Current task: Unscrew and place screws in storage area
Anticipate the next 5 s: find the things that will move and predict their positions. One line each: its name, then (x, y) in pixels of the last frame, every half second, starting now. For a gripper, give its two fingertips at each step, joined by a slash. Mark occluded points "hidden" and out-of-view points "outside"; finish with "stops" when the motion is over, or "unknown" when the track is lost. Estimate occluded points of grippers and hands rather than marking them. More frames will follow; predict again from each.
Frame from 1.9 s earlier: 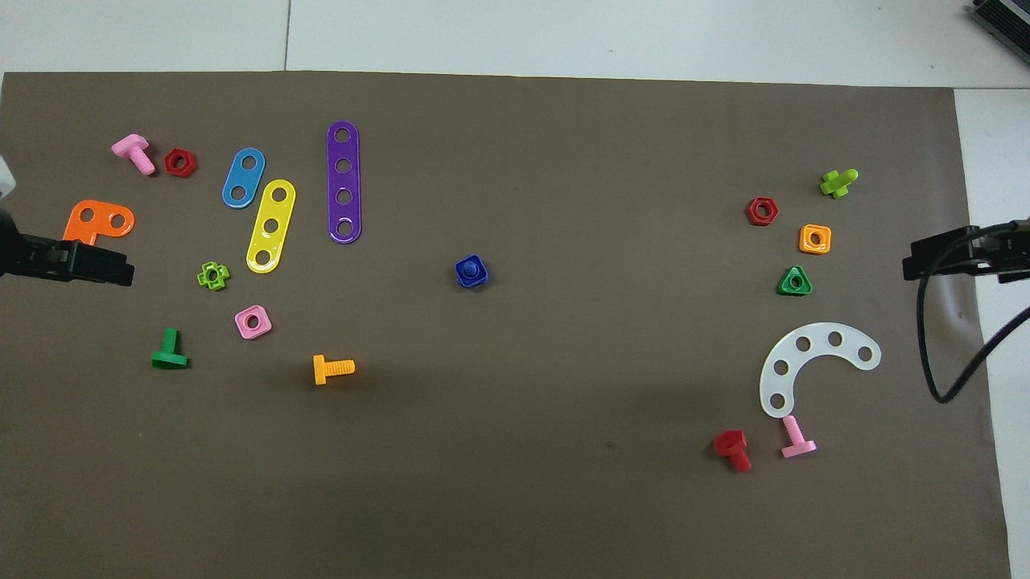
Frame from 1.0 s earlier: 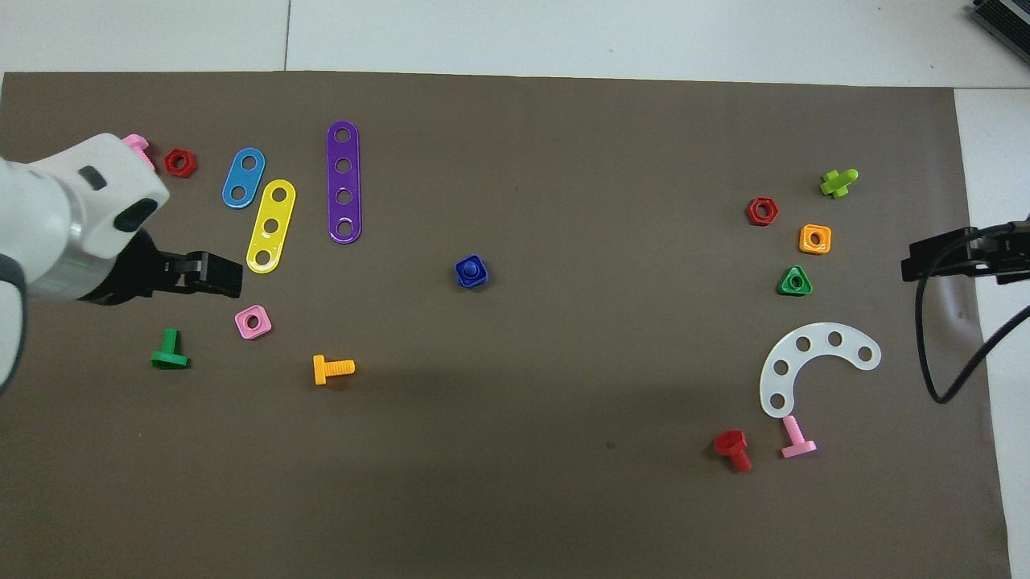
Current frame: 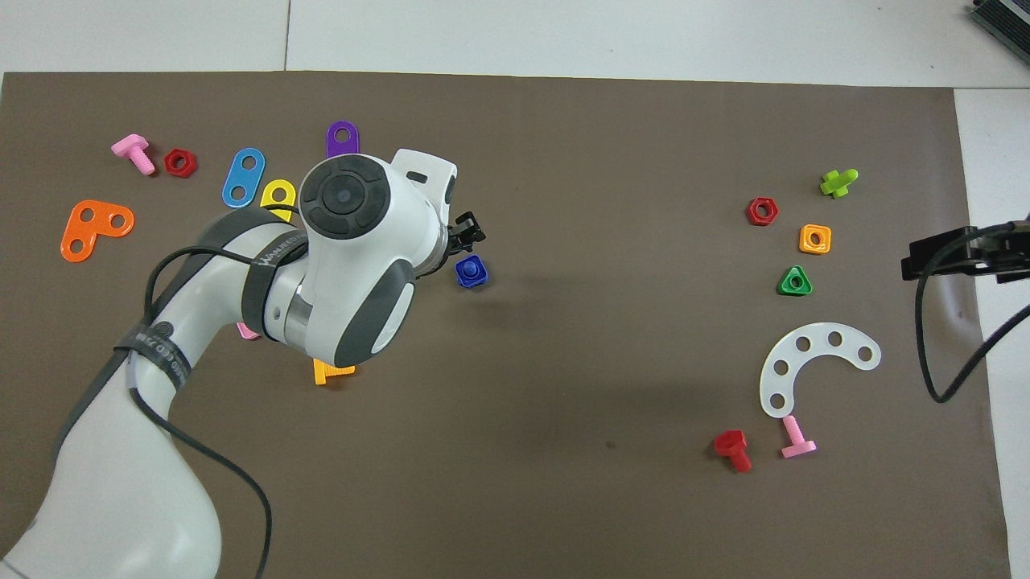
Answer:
blue square nut: (470, 272) (470, 272) (470, 272) (473, 272) (473, 270) (473, 270) (473, 269) hidden (467, 240) (387, 246) (319, 259)
robot's left gripper: (466, 242)/(418, 268) (480, 240)/(442, 260) (489, 253)/(454, 270) (486, 264)/(455, 279) (486, 261)/(456, 276) (487, 259)/(456, 274) (484, 260)/(459, 273) (484, 259)/(458, 271) (479, 246)/(452, 259) (399, 218)/(369, 227) (320, 253)/(290, 255)
robot's right gripper: (1000, 270)/(911, 267) (1002, 262)/(913, 259) (1001, 262)/(912, 259) (1000, 263)/(912, 260) (1000, 263)/(911, 261) (999, 265)/(911, 262) (999, 265)/(911, 262) (1000, 265)/(912, 262) (1002, 265)/(913, 262) (986, 261)/(899, 260) (708, 229)/(634, 221)

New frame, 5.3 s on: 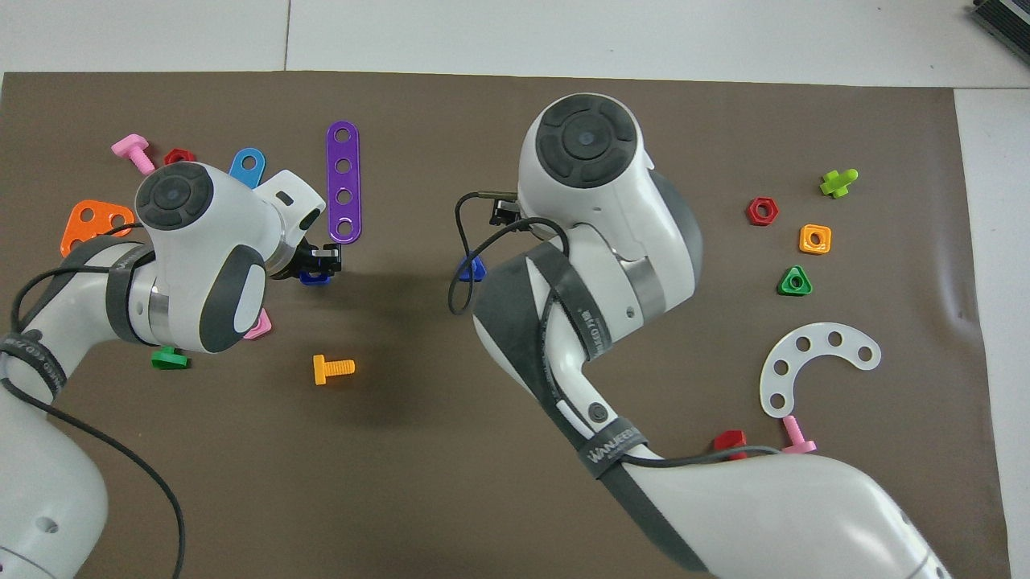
blue triangular-head screw: (470, 269) hidden hidden hidden hidden (665, 235) (699, 249) (744, 267) stops
robot's left gripper: (329, 266)/(299, 268) (333, 263)/(275, 267) (231, 271)/(168, 267) (158, 278)/(82, 273) (117, 302)/(30, 297) (118, 304)/(31, 298) (130, 303)/(43, 297) stops
robot's right gripper: (582, 232)/(517, 223) (509, 237)/(453, 226) (487, 259)/(456, 254) (487, 262)/(460, 259) (482, 261)/(470, 260) (639, 218)/(626, 216) (735, 250)/(723, 250) (758, 259)/(746, 259) (756, 257)/(741, 257) (816, 243)/(753, 242) (935, 271)/(854, 263)

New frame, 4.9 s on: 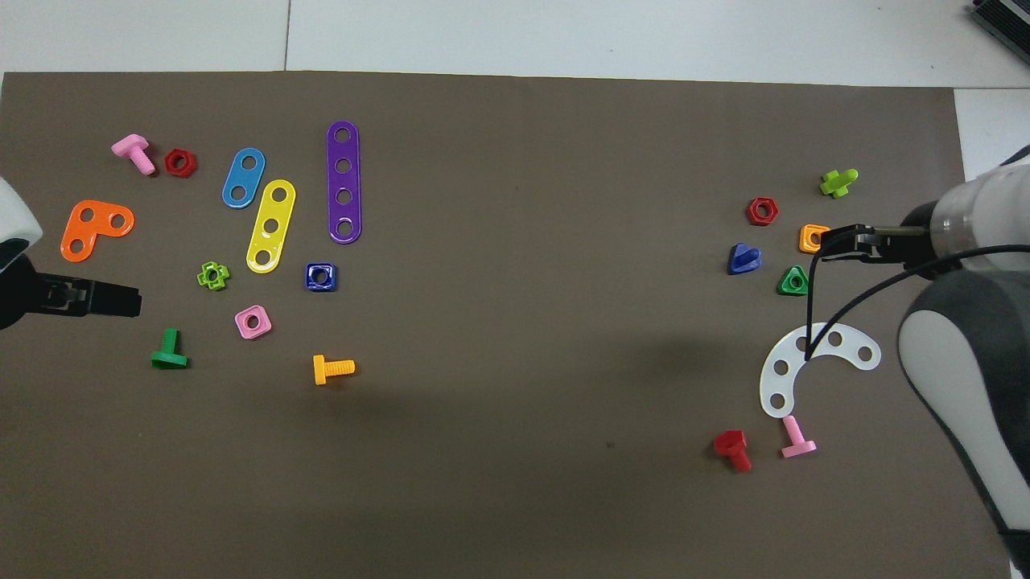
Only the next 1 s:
robot's left gripper: (130, 303)/(42, 297) (128, 302)/(40, 296) (112, 282)/(22, 276)
robot's right gripper: (905, 258)/(829, 251) outside/(954, 284) (1024, 292)/(930, 285)

